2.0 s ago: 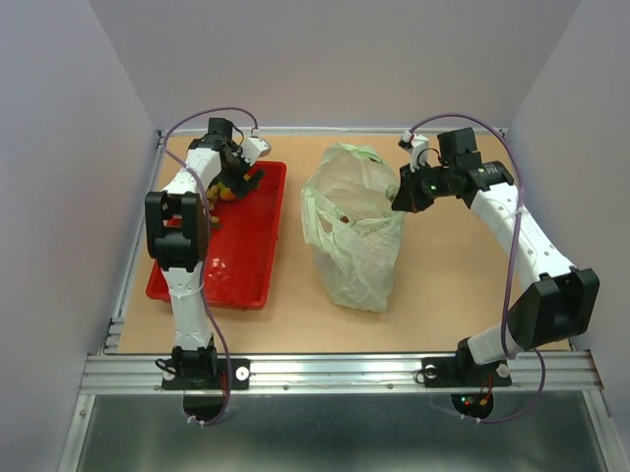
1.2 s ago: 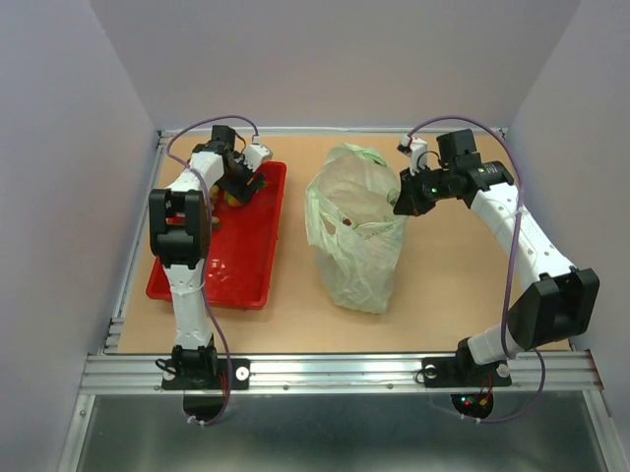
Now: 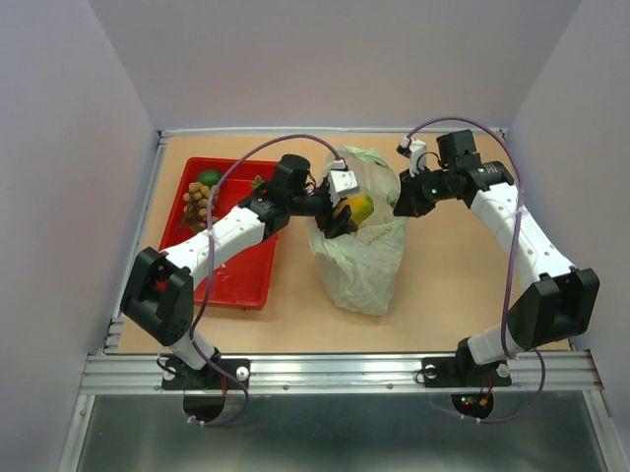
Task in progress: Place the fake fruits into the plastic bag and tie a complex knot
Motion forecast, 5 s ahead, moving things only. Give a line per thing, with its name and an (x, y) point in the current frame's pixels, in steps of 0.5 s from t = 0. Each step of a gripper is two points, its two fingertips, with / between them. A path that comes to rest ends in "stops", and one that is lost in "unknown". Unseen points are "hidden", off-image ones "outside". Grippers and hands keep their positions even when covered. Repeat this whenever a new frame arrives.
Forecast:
yellow-green mango: (354, 208) (363, 223) (343, 235) (343, 236) (343, 237) (343, 237) (343, 237) (343, 237) (343, 237) hidden hidden
bunch of tan longans: (200, 205) (200, 205) (200, 205) (202, 206) (206, 208) (212, 208) (257, 139) (310, 141) (354, 195) (358, 215) (359, 211)
robot's left gripper: (350, 205)/(357, 228) (356, 197)/(365, 227) (285, 139)/(307, 166) (187, 196)/(213, 204) (173, 215)/(195, 223) (190, 230)/(190, 230) (217, 145)/(217, 145) (309, 179)/(309, 179) (320, 206)/(320, 206) (324, 229)/(324, 229) (324, 224)/(324, 224)

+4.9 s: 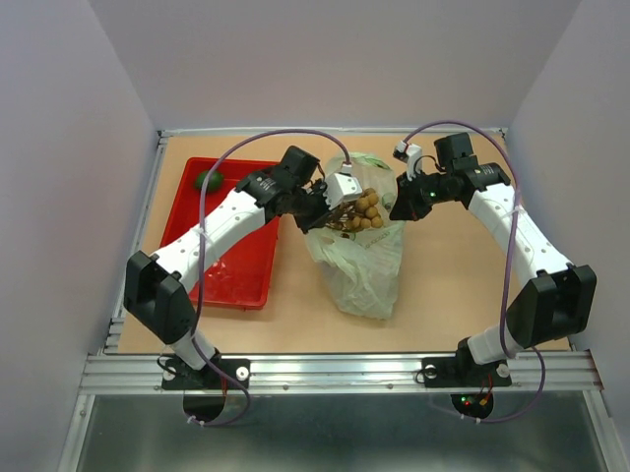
bunch of tan longans: (359, 211) (358, 220) (354, 226) (352, 226) (352, 226) (352, 226) (352, 226) (352, 226) (352, 226) (354, 226) (358, 226)
dark green avocado: (208, 181) (208, 181) (208, 181) (208, 181) (208, 181) (208, 181) (215, 177) (228, 167) (286, 167) (361, 207) (370, 215)
robot's left gripper: (324, 226)/(324, 226) (329, 237)/(329, 239) (327, 210)/(333, 232) (232, 124)/(260, 138) (201, 164)/(224, 175) (198, 171)/(216, 186) (210, 191)/(223, 201) (218, 185)/(231, 195) (282, 169)/(289, 188) (348, 208)/(353, 227) (344, 186)/(354, 212)

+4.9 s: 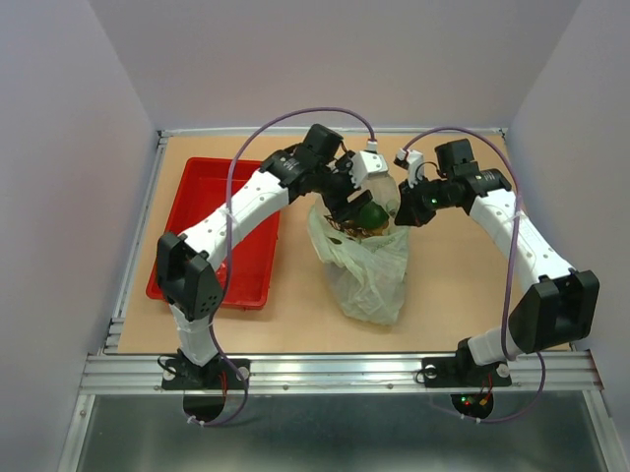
pale green plastic bag: (360, 241) (361, 241) (361, 241) (363, 243) (362, 239) (362, 238) (366, 238) (368, 237) (367, 233) (364, 229) (362, 229)
dark green avocado: (370, 215) (369, 215) (369, 215) (372, 221) (375, 220) (376, 218) (382, 217) (388, 214) hidden hidden hidden
robot's left gripper: (349, 193)/(358, 218) (299, 182)/(312, 202) (309, 205)/(318, 222) (325, 197)/(325, 197) (319, 167)/(328, 184) (302, 201)/(325, 208) (324, 205)/(324, 205) (325, 203)/(325, 203) (327, 118)/(327, 118) (305, 117)/(305, 117) (288, 145)/(299, 157)
robot's right gripper: (394, 222)/(394, 222) (394, 222)/(394, 222) (394, 222)/(394, 222) (397, 230)/(397, 230) (398, 226)/(408, 220) (397, 221)/(415, 210) (389, 184)/(416, 172) (377, 168)/(391, 158) (446, 124)/(446, 124) (480, 127)/(480, 127) (450, 169)/(450, 169)

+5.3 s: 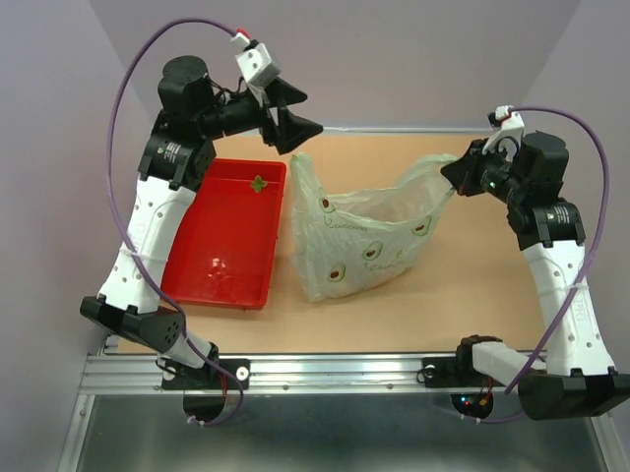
robot's left gripper: (309, 97)/(325, 127) (399, 135)/(407, 160) (424, 125)/(434, 158) (441, 143)/(449, 170) (450, 159)/(450, 159) (432, 156)/(432, 156) (435, 164)/(435, 164) (430, 147)/(431, 156) (286, 135)/(308, 158) (283, 205)/(305, 216) (307, 193)/(327, 204)
robot's right gripper: (443, 167)/(443, 167) (427, 173)/(445, 165) (446, 178)/(484, 165) (447, 203)/(483, 187) (435, 206)/(467, 187) (413, 198)/(436, 172) (397, 197)/(412, 173) (396, 189)/(396, 189) (401, 205)/(401, 205) (399, 207)/(399, 207) (399, 212)/(399, 212)

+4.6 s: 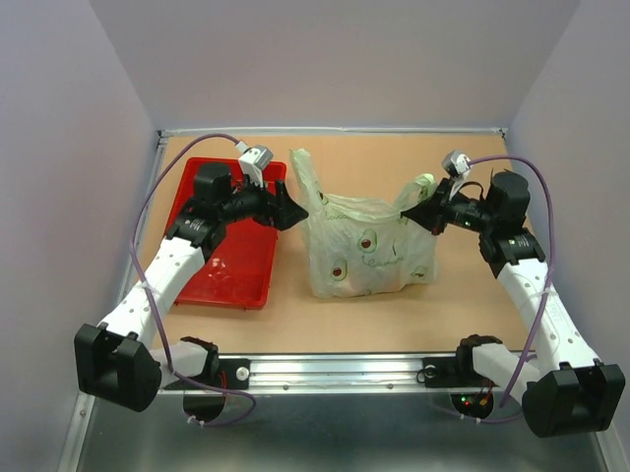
pale green plastic bag: (366, 239) (367, 240) (369, 241) (370, 237) (364, 216) (354, 237) (357, 241) (357, 248) stops
robot's left gripper: (286, 203)/(308, 212) (301, 190)/(324, 200) (301, 189)/(324, 199) (317, 202)/(336, 205) (348, 153)/(348, 153) (342, 206)/(342, 206) (341, 209)/(341, 209) (344, 231)/(344, 231) (341, 217)/(341, 217) (336, 215)/(336, 215) (331, 230)/(331, 230)
robot's right gripper: (399, 209)/(399, 209) (399, 212)/(399, 212) (399, 215)/(399, 215) (399, 219)/(399, 219) (386, 200)/(386, 200) (366, 272)/(366, 272) (368, 279)/(368, 279) (380, 289)/(380, 289) (379, 293)/(379, 293) (374, 259)/(374, 259) (383, 248)/(383, 248)

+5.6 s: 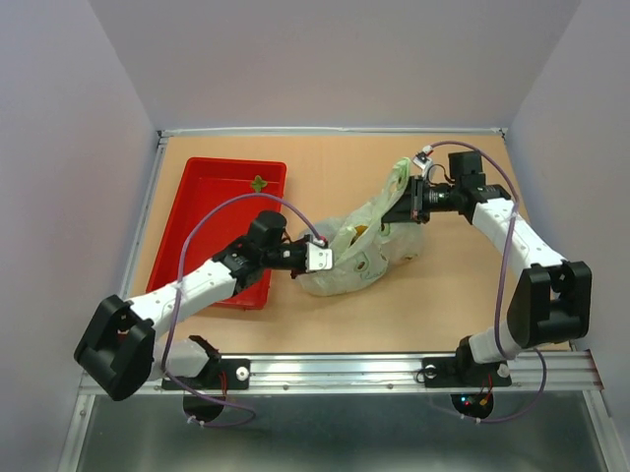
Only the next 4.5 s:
robot's left gripper: (331, 261)/(331, 261) (320, 243)/(320, 243) (334, 251)/(334, 251) (357, 243)/(357, 243) (333, 230)/(331, 246) (322, 172)/(326, 188) (356, 238)/(356, 241) (343, 227)/(343, 238) (295, 196)/(299, 231) (334, 233)/(332, 262)
robot's right gripper: (381, 219)/(381, 219) (400, 220)/(400, 220) (397, 225)/(397, 225) (390, 213)/(390, 213) (395, 222)/(395, 222) (396, 233)/(396, 233) (394, 233)/(394, 233) (387, 229)/(387, 229) (387, 227)/(387, 227) (377, 225)/(377, 225)

